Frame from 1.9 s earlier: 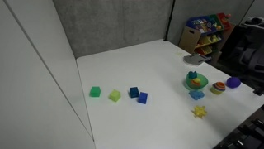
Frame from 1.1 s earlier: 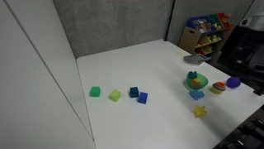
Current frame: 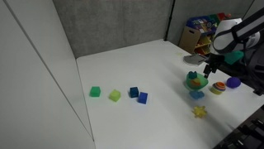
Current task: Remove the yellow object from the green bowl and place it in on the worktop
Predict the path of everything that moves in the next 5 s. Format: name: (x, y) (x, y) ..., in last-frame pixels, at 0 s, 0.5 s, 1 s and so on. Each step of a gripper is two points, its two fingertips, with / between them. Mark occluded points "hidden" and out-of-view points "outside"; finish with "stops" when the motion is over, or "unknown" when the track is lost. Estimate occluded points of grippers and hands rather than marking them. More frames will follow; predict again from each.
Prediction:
gripper: (214, 73)/(207, 78) (204, 74)/(197, 79) (199, 74)/(193, 79) (197, 75)/(194, 78) (197, 75)/(197, 75) (201, 72)/(200, 73) (206, 71)/(201, 76) (206, 76)/(200, 82) (205, 77)/(199, 82) (204, 80)/(200, 83) (201, 80)/(199, 81)

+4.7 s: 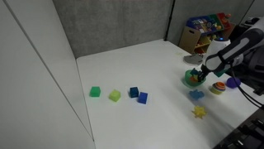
yellow animal toy: (196, 78) (196, 78) (195, 78) (195, 77) (195, 74) (196, 71) (195, 70) (194, 75) (194, 83) (195, 92) (193, 99)
gripper: (202, 80)/(200, 82) (200, 79)/(198, 81) (200, 74)/(193, 79) (198, 76)/(193, 80) (197, 77)/(194, 79) (198, 71)/(195, 74) (200, 69)/(197, 71) (198, 74)/(196, 76) (199, 83)/(197, 85) (200, 90)/(197, 92) (206, 86)/(201, 90)

